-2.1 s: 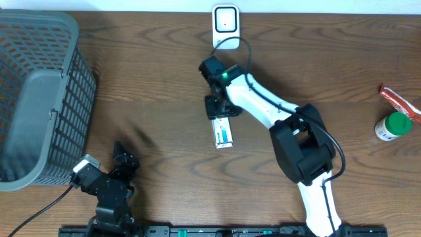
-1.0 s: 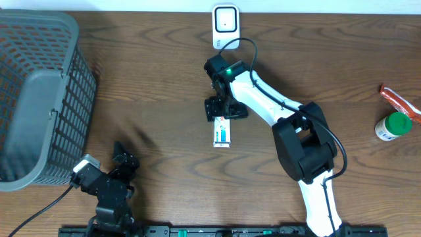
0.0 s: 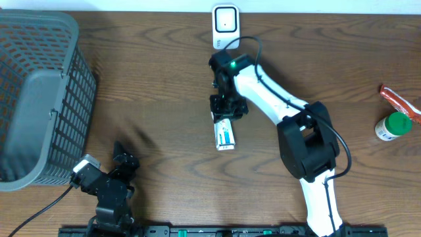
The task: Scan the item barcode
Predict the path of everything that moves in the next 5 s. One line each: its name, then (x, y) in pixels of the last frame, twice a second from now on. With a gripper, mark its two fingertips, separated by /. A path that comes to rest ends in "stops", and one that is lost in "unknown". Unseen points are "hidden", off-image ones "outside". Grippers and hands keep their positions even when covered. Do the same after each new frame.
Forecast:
white and blue medicine box: (222, 130) (224, 127) (225, 114) (230, 82) hidden (234, 10) (241, 18) (282, 44) (324, 69) (350, 84) (358, 86)
robot's right gripper: (217, 120)/(226, 120) (210, 128)/(216, 125) (216, 105)/(222, 100) (223, 68)/(230, 62) (226, 23)/(232, 16) (224, 10)/(228, 3) (216, 11)/(221, 4) (235, 31)/(240, 24) (303, 55)/(311, 51) (371, 79)/(381, 80) (371, 76)/(390, 82)

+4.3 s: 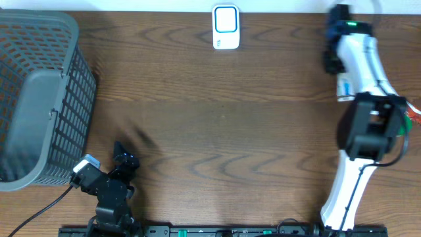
white and blue medicine box: (346, 83) (354, 85) (362, 88) (370, 90) stops
robot's right gripper: (342, 70)/(352, 69) (375, 80)/(384, 83) (370, 77)/(402, 86) (380, 28)/(419, 41) (410, 131)/outside outside outside outside outside (370, 158)/outside (343, 128)/(384, 136)

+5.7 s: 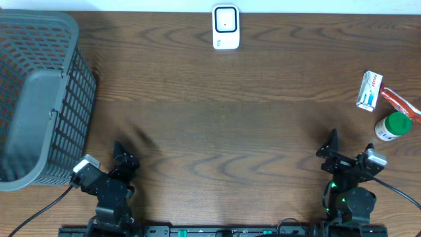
robot's left gripper: (94, 163)/(117, 143) (94, 163)/(117, 143) (94, 163)/(117, 143) (90, 164)/(112, 143) (73, 156)/(92, 134) (84, 146)/(113, 131) (89, 143)/(120, 131) (90, 143)/(120, 131) (90, 143)/(120, 131) (90, 143)/(120, 131) (94, 140)/(128, 134)

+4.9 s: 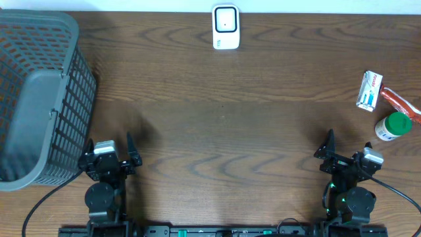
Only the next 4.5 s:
robot's right gripper: (333, 131)/(366, 143) (333, 131)/(366, 143) (333, 131)/(366, 143) (330, 131)/(363, 142) (319, 131)/(352, 138) (315, 132)/(352, 136) stops

